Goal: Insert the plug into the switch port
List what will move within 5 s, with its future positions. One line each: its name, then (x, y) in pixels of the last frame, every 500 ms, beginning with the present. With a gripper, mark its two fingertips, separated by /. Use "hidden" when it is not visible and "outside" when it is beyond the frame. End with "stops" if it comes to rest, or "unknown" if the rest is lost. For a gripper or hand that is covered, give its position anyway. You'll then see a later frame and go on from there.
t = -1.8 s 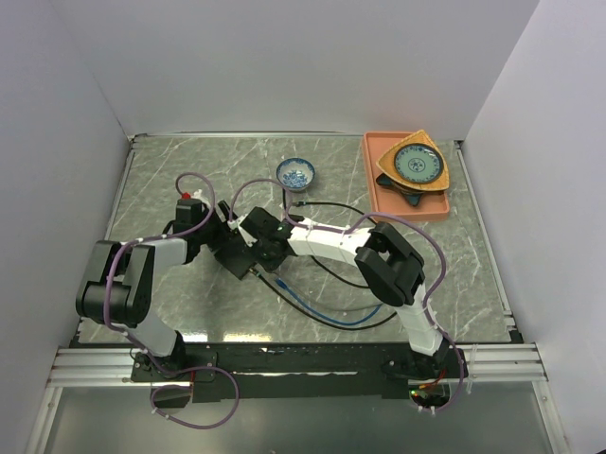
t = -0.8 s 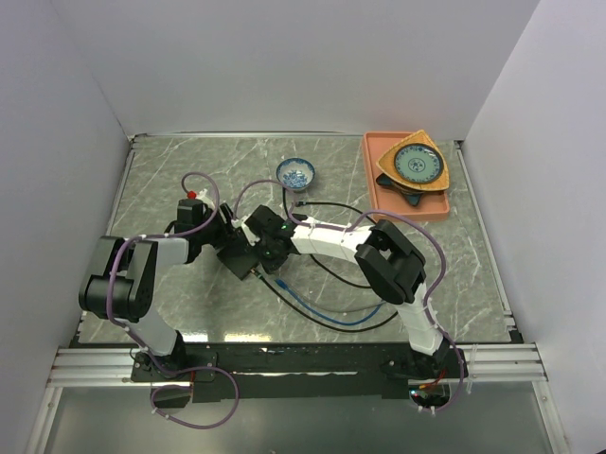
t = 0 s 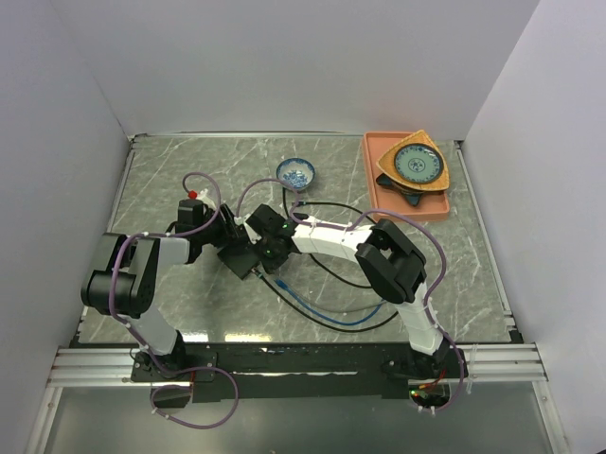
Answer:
robot's left gripper: (240, 236)/(251, 231) (241, 237)/(252, 232) (241, 235)/(252, 231) (240, 234)/(252, 229) (235, 241)/(255, 232) (219, 232)/(243, 222) (211, 218)/(235, 210) (213, 220)/(237, 212) stops
robot's right gripper: (268, 270)/(269, 269) (269, 268)/(270, 268) (268, 266)/(268, 266) (268, 266)/(268, 265) (264, 267)/(270, 263) (260, 262)/(280, 246) (283, 277)/(299, 265) (285, 283)/(290, 279) (285, 289)/(289, 285) stops

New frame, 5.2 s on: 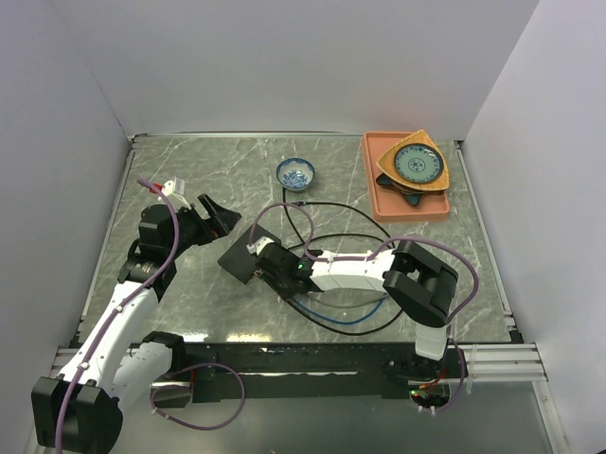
blue network cable: (337, 316) (348, 295) (403, 260) (377, 292) (358, 309) stops
robot's left gripper: (215, 222)/(238, 214) (215, 223)/(239, 214) (218, 223)/(241, 214) (224, 222)/(246, 215) (241, 228)/(258, 227) (273, 242)/(285, 248) (284, 243)/(294, 250) (280, 233)/(292, 242) (287, 239)/(296, 249) (297, 251)/(302, 257) (302, 252)/(302, 252)
robot's right gripper: (284, 291)/(284, 291) (308, 249)/(308, 249) (407, 217)/(407, 217) (312, 257)/(312, 257) (290, 281)/(290, 281) (298, 271)/(298, 271) (300, 267)/(300, 267) (304, 271)/(304, 271) (305, 269)/(305, 269) (306, 270)/(306, 270) (305, 271)/(308, 264)

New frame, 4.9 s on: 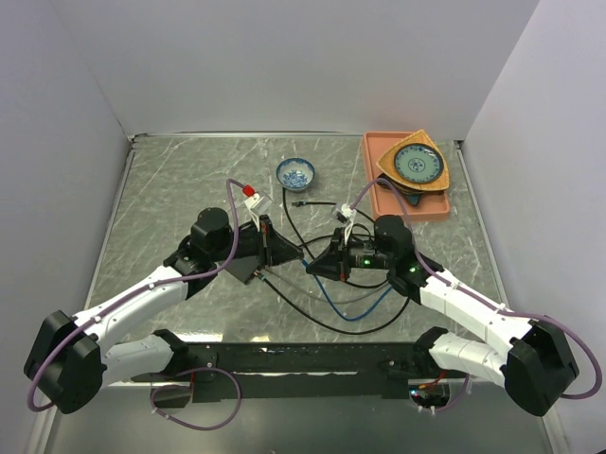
blue network cable: (355, 310) (355, 308) (355, 307) (355, 308) (357, 308) (364, 310) (370, 308) (366, 305) (360, 305) (353, 305) (345, 302)
robot's left gripper: (302, 252)/(302, 252) (302, 253)/(303, 254) (303, 254)/(303, 255) (303, 254)/(303, 254) (292, 238)/(306, 253) (277, 225)/(300, 235) (270, 225)/(295, 230) (253, 224)/(277, 222) (235, 230)/(261, 223) (226, 240)/(251, 232) (232, 244)/(251, 238)
robot's right gripper: (306, 269)/(307, 267) (303, 269)/(308, 255) (303, 269)/(303, 265) (303, 267)/(303, 266) (309, 263)/(309, 262) (309, 275)/(311, 273) (311, 279)/(313, 277) (306, 276)/(308, 274) (296, 272)/(298, 270) (288, 271)/(290, 270) (284, 273)/(286, 271)

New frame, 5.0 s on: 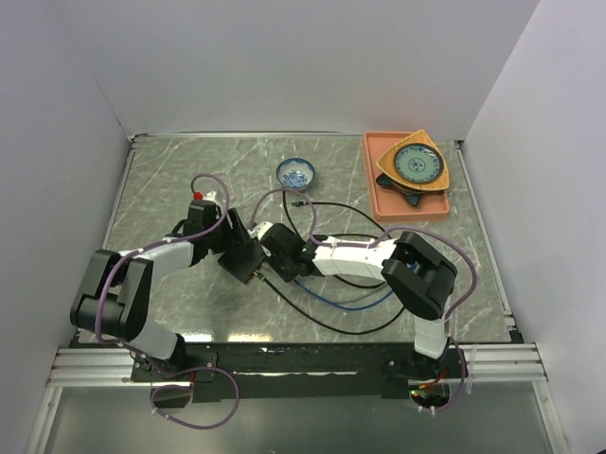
robot's left gripper: (232, 244)/(251, 238) (233, 243)/(250, 238) (235, 243)/(251, 238) (236, 242)/(252, 237) (237, 242)/(253, 237) (238, 240)/(254, 236) (239, 239)/(255, 234) (241, 238)/(256, 234) stops
robot's right gripper: (284, 273)/(285, 271) (281, 270)/(282, 269) (280, 266)/(282, 264) (279, 265)/(281, 263) stops

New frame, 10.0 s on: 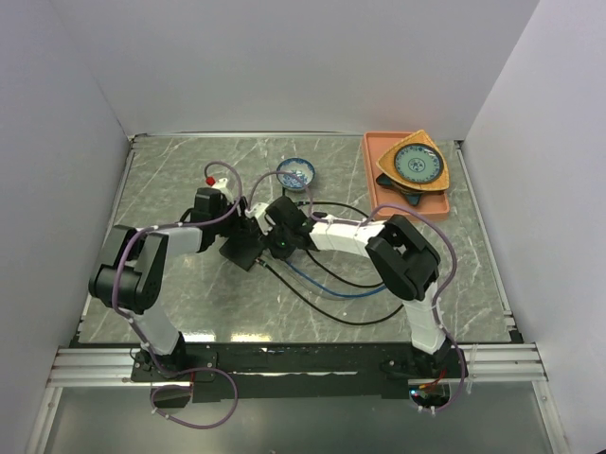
blue network cable: (336, 289) (336, 294) (339, 300) (339, 300) (339, 300) (341, 300) (345, 301) stops
black network switch: (249, 240) (244, 254) (241, 261) stops
robot's left gripper: (241, 228)/(259, 225) (231, 242)/(257, 235) (223, 238)/(248, 229) (223, 241)/(248, 232) (223, 243)/(249, 234) (223, 243)/(249, 234) (232, 232)/(255, 229) (259, 236)/(271, 243) (270, 241)/(279, 246) (281, 244)/(282, 244) (281, 242)/(281, 243)
robot's right gripper: (272, 256)/(275, 253) (262, 262)/(268, 252) (259, 271)/(270, 257) (260, 257)/(272, 245) (281, 272)/(290, 264) (282, 272)/(282, 272) (289, 273)/(289, 273) (286, 268)/(286, 268) (288, 260)/(288, 260) (288, 262)/(288, 262) (279, 259)/(288, 250)

